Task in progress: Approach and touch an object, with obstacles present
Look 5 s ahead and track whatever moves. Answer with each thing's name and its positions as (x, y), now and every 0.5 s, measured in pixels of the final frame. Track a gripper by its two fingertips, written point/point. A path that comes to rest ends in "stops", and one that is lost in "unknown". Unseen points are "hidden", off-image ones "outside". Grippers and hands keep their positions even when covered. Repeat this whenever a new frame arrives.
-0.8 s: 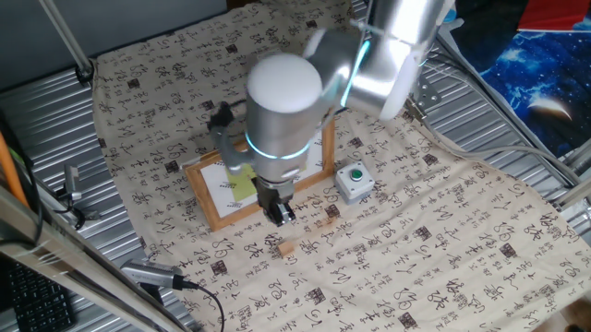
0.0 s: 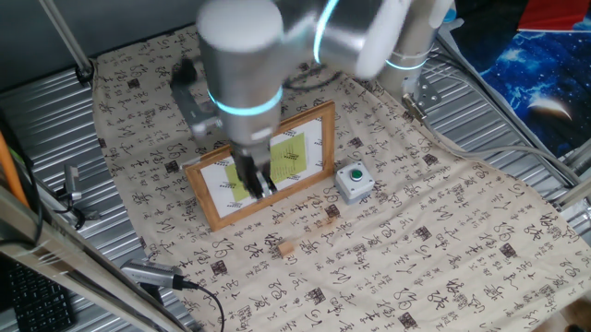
gripper: (256, 193)/(256, 193) (254, 162)/(254, 162) (247, 142)/(247, 142) (241, 140)/(241, 140) (243, 139)/(243, 139) (244, 138)/(244, 138) (242, 139)/(242, 139) (239, 134)/(239, 134) (226, 111)/(226, 111) (225, 99)/(225, 99) (230, 103)/(230, 103)

